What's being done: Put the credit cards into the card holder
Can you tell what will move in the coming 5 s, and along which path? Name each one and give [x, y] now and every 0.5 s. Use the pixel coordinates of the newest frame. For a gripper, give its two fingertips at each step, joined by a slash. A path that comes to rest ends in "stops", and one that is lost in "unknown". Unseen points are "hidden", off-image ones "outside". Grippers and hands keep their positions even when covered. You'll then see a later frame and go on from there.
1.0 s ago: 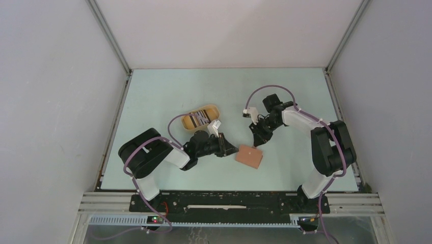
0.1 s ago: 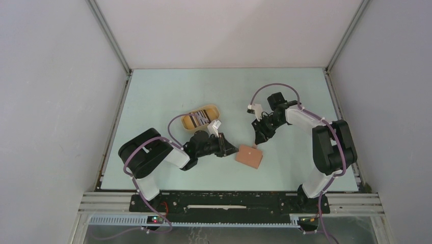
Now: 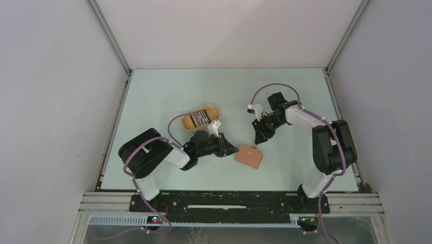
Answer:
robot's right gripper: [256, 143]/[258, 141] [256, 142]/[256, 141] [256, 142]/[256, 142] [256, 142]/[256, 142] [254, 143]/[254, 143] [252, 145]/[252, 145] [251, 150]/[251, 150] [250, 151]/[250, 151] stops

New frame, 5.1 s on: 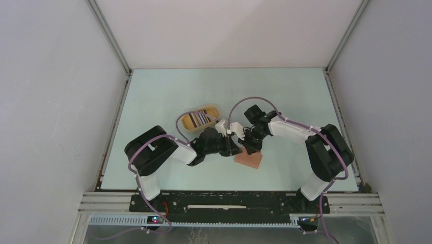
robot's left gripper: [242, 151]/[242, 151] [241, 151]/[241, 151] [241, 152]/[241, 152] [239, 153]/[239, 153] [237, 153]/[237, 153] [235, 152]/[235, 152] [233, 151]/[233, 151] [215, 132]/[223, 138] [195, 127]/[210, 137] [185, 127]/[201, 135] [184, 128]/[200, 136]
robot's right gripper: [248, 154]/[248, 154] [248, 154]/[248, 154] [249, 154]/[249, 154] [249, 154]/[249, 154] [249, 155]/[249, 155] [249, 155]/[249, 155] [248, 158]/[249, 150] [256, 144]/[260, 129] [271, 127]/[285, 113] [277, 117]/[293, 107] [275, 119]/[290, 108]

